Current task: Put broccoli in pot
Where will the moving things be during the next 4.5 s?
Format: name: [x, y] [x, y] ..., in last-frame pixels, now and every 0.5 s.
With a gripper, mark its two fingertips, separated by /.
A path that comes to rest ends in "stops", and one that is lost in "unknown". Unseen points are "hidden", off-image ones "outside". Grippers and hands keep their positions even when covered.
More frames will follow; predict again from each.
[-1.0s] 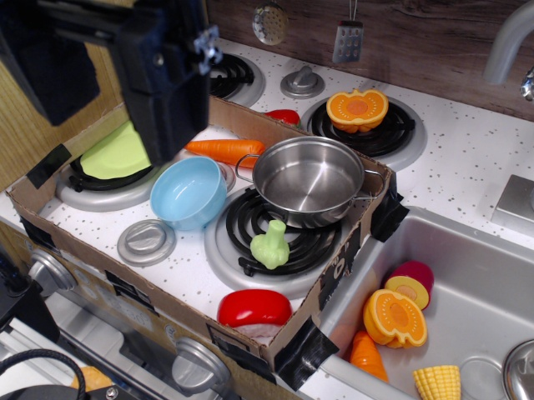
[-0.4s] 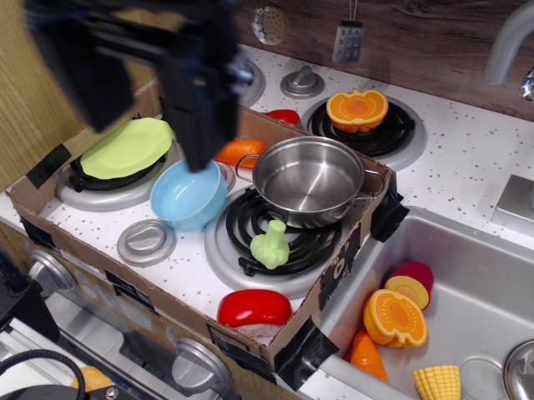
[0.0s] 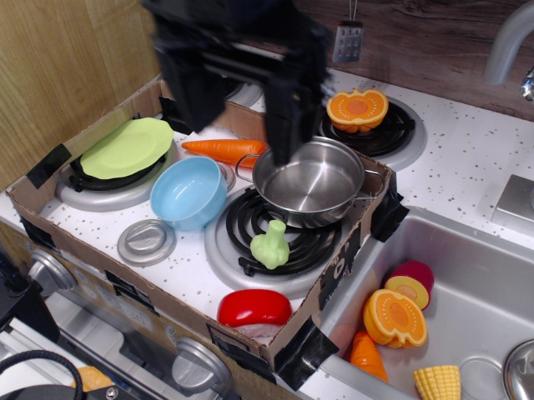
green toy broccoli: [270, 247] [270, 247] [270, 247] [270, 247] [266, 249] [264, 207] [275, 122] [307, 152] [282, 189] [282, 189]
black robot gripper: [200, 128]/[285, 163] [235, 188]/[304, 218] [238, 226]/[297, 253] [233, 231]/[285, 257] [241, 259]/[281, 277] [236, 216]/[275, 237] [247, 129]/[288, 150] [286, 154]/[324, 173] [275, 156]/[322, 180] [286, 152]/[334, 180]

